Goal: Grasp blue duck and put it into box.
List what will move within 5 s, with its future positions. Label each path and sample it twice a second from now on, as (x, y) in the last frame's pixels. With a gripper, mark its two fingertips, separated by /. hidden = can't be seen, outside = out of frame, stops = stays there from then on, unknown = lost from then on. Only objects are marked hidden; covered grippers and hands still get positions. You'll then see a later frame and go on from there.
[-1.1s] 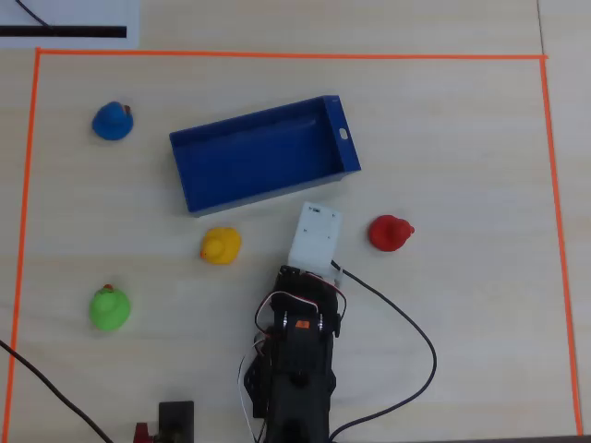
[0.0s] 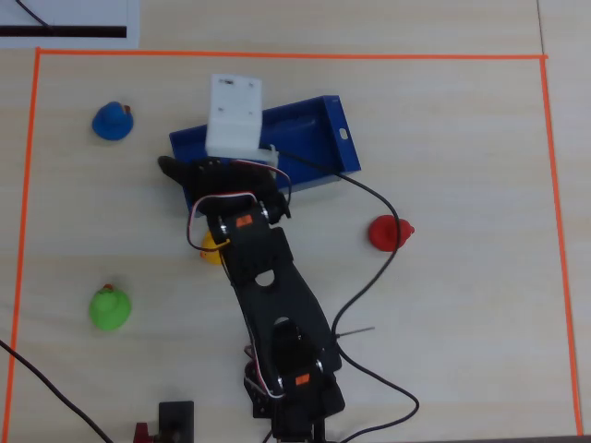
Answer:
blue rubber duck: (113, 121) (113, 121) (113, 121) (113, 121) (113, 121) (113, 121) (115, 120) (117, 118) (115, 118) (138, 111) (192, 120)
gripper: (228, 161)/(171, 155) (150, 137)/(97, 138) (159, 93)/(111, 104) (133, 107)/(89, 124) (130, 102)/(88, 119) (130, 100)/(90, 117) (125, 93)/(113, 97) (127, 102)/(109, 109) (130, 107)/(121, 110) (125, 66)/(116, 66) (246, 130)/(239, 130)

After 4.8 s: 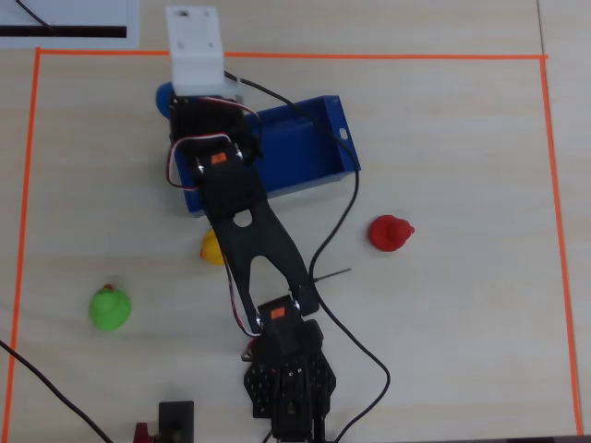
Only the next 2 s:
blue rubber duck: (175, 100) (217, 150) (250, 190) stops
gripper: (193, 87)/(185, 87) (269, 177)/(258, 176) (301, 189)/(285, 184) (303, 259)/(303, 259) (292, 273)/(290, 272)

